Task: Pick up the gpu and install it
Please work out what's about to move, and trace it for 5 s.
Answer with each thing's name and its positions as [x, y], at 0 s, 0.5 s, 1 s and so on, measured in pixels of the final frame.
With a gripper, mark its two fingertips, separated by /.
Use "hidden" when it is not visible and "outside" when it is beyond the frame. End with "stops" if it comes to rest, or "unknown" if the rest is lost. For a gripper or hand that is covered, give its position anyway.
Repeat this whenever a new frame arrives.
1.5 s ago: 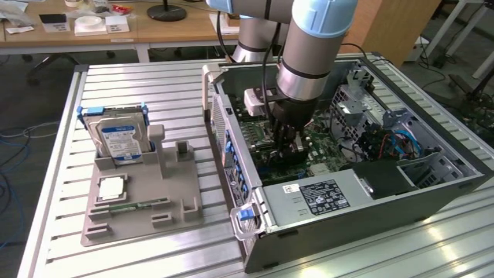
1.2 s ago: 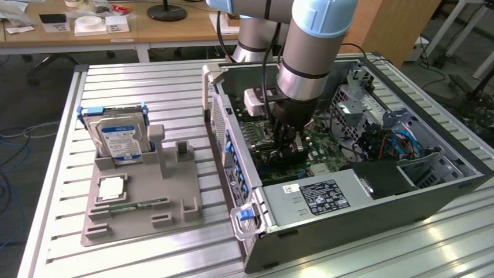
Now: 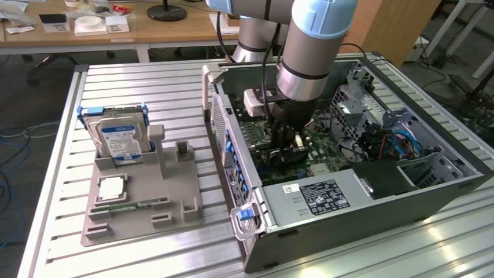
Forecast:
black robot gripper: [285, 164]/[278, 148] [286, 160]/[278, 143] [287, 156]/[278, 138] [288, 151]/[278, 133] [289, 147]/[279, 131] [290, 144]/[279, 128] [291, 143]/[280, 127] stops

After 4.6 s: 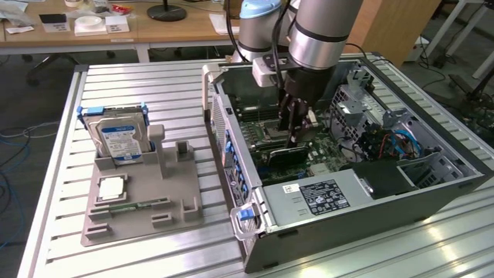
black robot gripper: [294, 142]/[283, 127] [294, 142]/[283, 127] [295, 141]/[283, 127] [295, 141]/[284, 127] [294, 140]/[285, 128] [291, 137]/[288, 132] [291, 136]/[289, 133] [290, 135]/[289, 133] [290, 136]/[289, 134] stops

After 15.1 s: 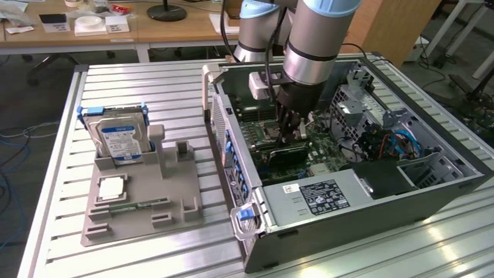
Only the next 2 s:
black robot gripper: [286, 144]/[285, 141] [286, 141]/[285, 138] [287, 137]/[286, 135] [287, 134]/[287, 132] [288, 131]/[287, 129]

